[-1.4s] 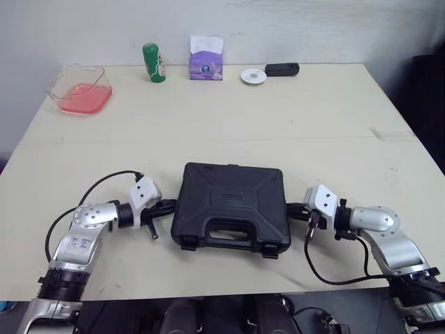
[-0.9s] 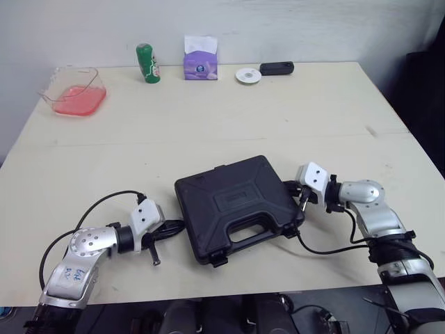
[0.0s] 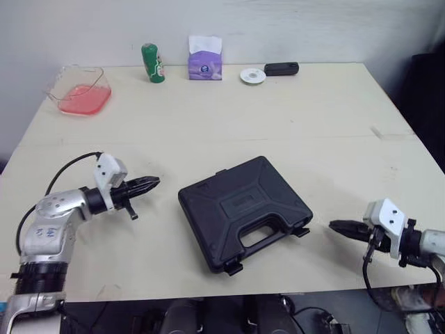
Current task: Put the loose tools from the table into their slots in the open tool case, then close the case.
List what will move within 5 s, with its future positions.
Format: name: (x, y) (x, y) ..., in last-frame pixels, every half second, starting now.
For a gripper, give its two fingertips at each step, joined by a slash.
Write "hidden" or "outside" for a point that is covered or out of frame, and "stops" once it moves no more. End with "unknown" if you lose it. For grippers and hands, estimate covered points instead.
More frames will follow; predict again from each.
black plastic tool case: (244, 212) (239, 210) (235, 209) (235, 209) (237, 208) (239, 208) (240, 209) (239, 211) (236, 212) stops
left gripper: (159, 178)/(160, 181) (180, 186)/(180, 189) (179, 199)/(179, 202) (192, 204)/(192, 207) (228, 198)/(228, 201) (265, 191)/(264, 194) (282, 189)/(281, 192) (286, 189)/(285, 193) (283, 190)/(283, 193) (281, 190)/(280, 194) (271, 204)/(270, 208)
right gripper: (330, 222)/(329, 225) (302, 231)/(301, 235) (286, 213)/(285, 216) (290, 202)/(289, 206) (298, 208)/(297, 211) (306, 213)/(304, 216) (304, 213)/(303, 216) (297, 209)/(296, 212) (295, 204)/(293, 207) (292, 198)/(291, 202) (287, 214)/(286, 218)

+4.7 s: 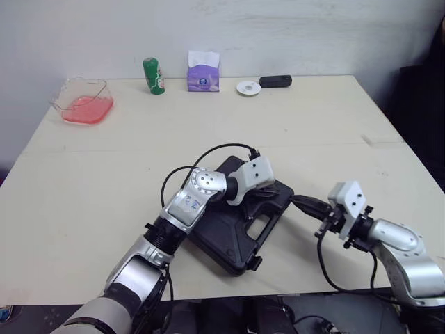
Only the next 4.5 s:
left gripper: (280, 191)/(280, 194) (264, 213)/(264, 218) (249, 236)/(248, 241) (246, 250)/(245, 254) (247, 261)/(245, 265) (244, 254)/(243, 258) (241, 243)/(240, 247) (238, 232)/(238, 236) (233, 228)/(232, 232) (226, 226)/(226, 231)
right gripper: (291, 196)/(290, 200) (284, 226)/(283, 230) (277, 256)/(276, 261) (267, 266)/(266, 271) (256, 270)/(255, 275) (253, 267)/(252, 271) (252, 262)/(251, 266) (251, 256)/(250, 261) (257, 251)/(256, 256) (264, 246)/(263, 251)

